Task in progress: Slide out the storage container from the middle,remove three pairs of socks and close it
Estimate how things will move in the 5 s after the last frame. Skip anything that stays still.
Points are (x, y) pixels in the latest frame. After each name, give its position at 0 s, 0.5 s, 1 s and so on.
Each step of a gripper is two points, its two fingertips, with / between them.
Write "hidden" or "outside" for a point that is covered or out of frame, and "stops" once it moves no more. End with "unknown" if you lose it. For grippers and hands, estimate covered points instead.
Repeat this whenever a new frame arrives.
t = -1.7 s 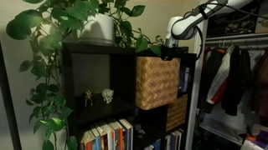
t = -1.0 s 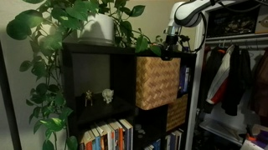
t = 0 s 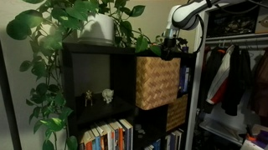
black rolled socks: hidden hidden hidden hidden hidden hidden hidden hidden hidden (165, 49) (165, 42)
gripper: (166, 64)/(163, 65) (164, 69)/(161, 71) (164, 72)/(161, 74) (165, 73)/(162, 75) (165, 75)/(163, 77) (165, 76)/(164, 77) (166, 72)/(166, 72) (166, 61)/(166, 61) (165, 55)/(165, 55) (166, 47)/(166, 48) (166, 40)/(166, 40)

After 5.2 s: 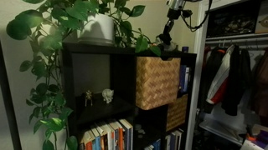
black rolled socks: (165, 39) (163, 40) (157, 44) (156, 47) stops
gripper: (166, 37)/(166, 38) (164, 37)/(164, 37) (158, 42)/(158, 42) (159, 46)/(158, 46) (160, 44)/(157, 46) (162, 39)/(157, 42) (166, 36)/(160, 38) (171, 40)/(167, 40) (175, 46)/(175, 46) (175, 58)/(175, 58) (171, 66)/(170, 66)

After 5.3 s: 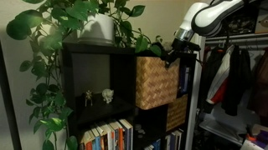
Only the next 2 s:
gripper: (167, 67)/(166, 67) (163, 67)/(162, 67) (159, 66)/(159, 66) (160, 68)/(158, 68) (170, 66)/(167, 67)

